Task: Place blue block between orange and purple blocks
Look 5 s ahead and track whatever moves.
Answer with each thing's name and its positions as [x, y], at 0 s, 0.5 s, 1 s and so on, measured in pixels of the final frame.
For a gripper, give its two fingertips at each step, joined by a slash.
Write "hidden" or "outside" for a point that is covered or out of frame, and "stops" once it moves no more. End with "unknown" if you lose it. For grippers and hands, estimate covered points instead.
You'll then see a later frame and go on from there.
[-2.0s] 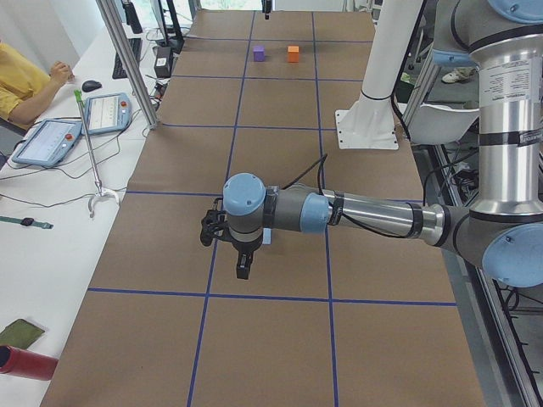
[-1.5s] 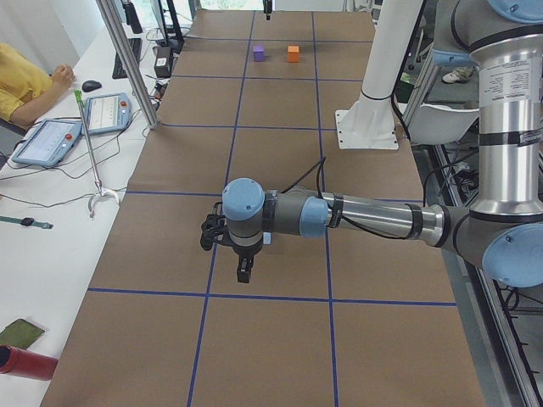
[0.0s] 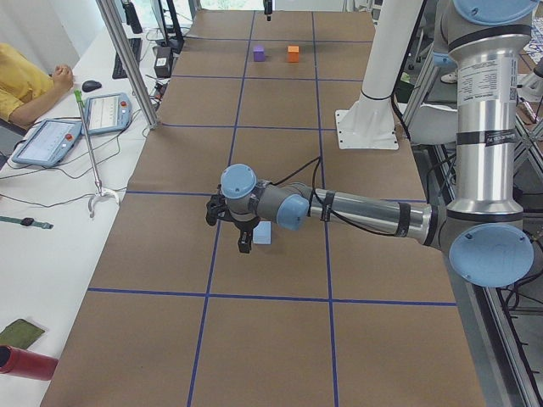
light blue block: [262, 233] [262, 233] [262, 233] [262, 233] [262, 233] [261, 222] [259, 192] [257, 162] [261, 130] [266, 113] [271, 111]
robot's left gripper: [248, 249]/[253, 223] [260, 237]/[262, 215] [265, 243]/[265, 222] [266, 242]/[267, 221] [265, 242]/[267, 222] [263, 242]/[265, 222] [259, 220]/[261, 208] [254, 172]/[255, 161] [263, 132]/[264, 124] [267, 120]/[268, 112] [272, 117]/[274, 110]

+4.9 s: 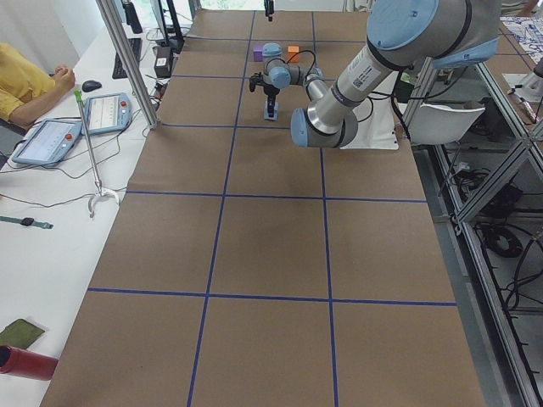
light blue block: [271, 111] [272, 111] [272, 111] [272, 111] [272, 111] [272, 111] [272, 111] [272, 111] [272, 111] [273, 100] [274, 78]
robot's left gripper: [272, 117]/[273, 110] [272, 117]/[273, 107] [266, 110]/[268, 98] [264, 121]/[265, 107] [263, 135]/[264, 119] [263, 138]/[263, 122] stops
robot's right gripper: [270, 19]/[267, 14] [269, 19]/[265, 14] [264, 29]/[262, 25] [261, 56]/[261, 51] [271, 88]/[272, 81] [276, 103]/[278, 95] [272, 109]/[274, 100] [270, 112]/[272, 103] [270, 114]/[271, 105] [261, 98]/[263, 93] [256, 59]/[258, 54]

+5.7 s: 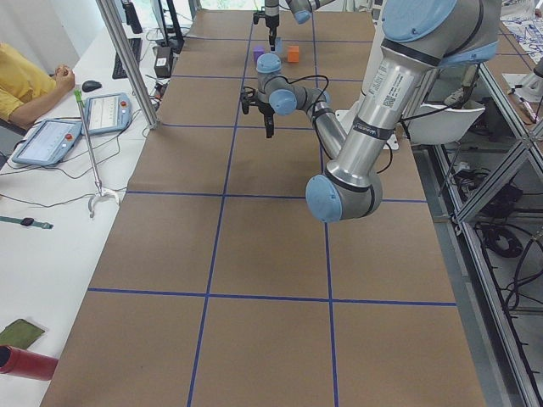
robot's left gripper: [269, 137]/[267, 121] [269, 137]/[267, 121] [269, 137]/[267, 121] [269, 138]/[267, 121] [269, 137]/[267, 121] [269, 137]/[267, 121] [269, 137]/[267, 121] [269, 137]/[267, 121] [269, 137]/[267, 120] [268, 134]/[266, 117] [258, 153]/[260, 135]
robot's right gripper: [273, 48]/[274, 44] [274, 49]/[275, 45] [274, 52]/[275, 47] [275, 55]/[275, 50] [273, 56]/[274, 51] [273, 57]/[273, 52] [272, 57]/[273, 52] [272, 57]/[273, 49] [272, 52]/[273, 44] [269, 39]/[270, 33] [267, 22]/[268, 15]

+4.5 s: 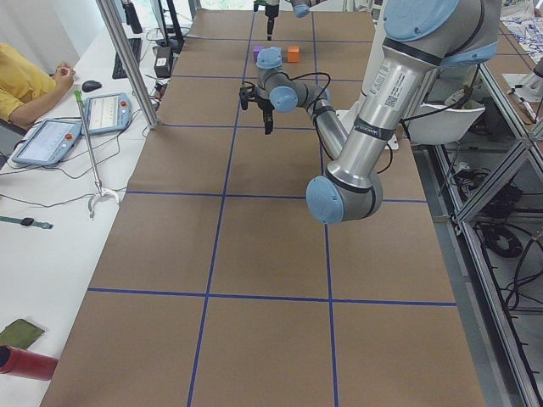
robot's left gripper: [268, 134]/[266, 117] [257, 153]/[259, 135] [237, 193]/[245, 172] [227, 250]/[239, 225] [227, 273]/[237, 245] [228, 274]/[237, 246] [230, 273]/[238, 245] [241, 279]/[248, 250] [237, 273]/[244, 245] stops
robot's right gripper: [269, 39]/[270, 32] [267, 21]/[268, 15] [268, 15]/[268, 9] [266, 10]/[266, 4] [262, 6]/[263, 0] [265, 12]/[265, 6] [269, 7]/[267, 0] outside outside outside outside

